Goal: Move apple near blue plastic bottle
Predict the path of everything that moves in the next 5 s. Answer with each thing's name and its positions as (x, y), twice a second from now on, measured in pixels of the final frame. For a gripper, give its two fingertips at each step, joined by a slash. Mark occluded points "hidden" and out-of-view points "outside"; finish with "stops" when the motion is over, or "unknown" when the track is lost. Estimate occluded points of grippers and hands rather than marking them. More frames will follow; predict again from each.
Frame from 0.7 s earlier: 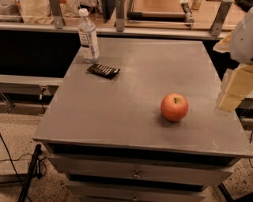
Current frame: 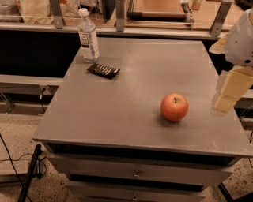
red apple: (174, 107) (174, 107) (174, 107) (174, 107) (174, 107) (174, 107) (174, 109) (175, 95) (169, 74) (160, 55) (152, 46)
robot gripper with yellow fingers: (216, 114)/(210, 50) (201, 118)/(194, 61) (188, 124)/(181, 72) (179, 129)/(174, 80) (177, 130)/(172, 84) (174, 122)/(169, 97) (174, 121)/(169, 99) (174, 107)/(170, 85) (168, 86)/(165, 65) (159, 67)/(156, 47) (151, 58)/(148, 39)

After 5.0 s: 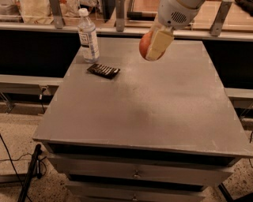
red apple: (152, 46) (145, 36) (138, 27) (131, 31) (124, 37) (117, 43) (112, 47) (112, 50) (112, 52) stops
robot gripper with yellow fingers: (151, 58)/(148, 39) (142, 47)/(140, 30) (135, 38)/(133, 22) (127, 41)/(125, 27) (120, 45)/(119, 32) (113, 51)/(113, 37) (108, 54)/(109, 41) (109, 57)/(109, 44) (109, 59)/(109, 46) stops

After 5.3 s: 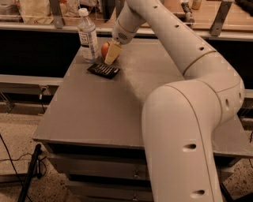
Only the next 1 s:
robot gripper with yellow fingers: (108, 63)/(108, 44) (111, 64)/(113, 40) (121, 58)/(122, 35)

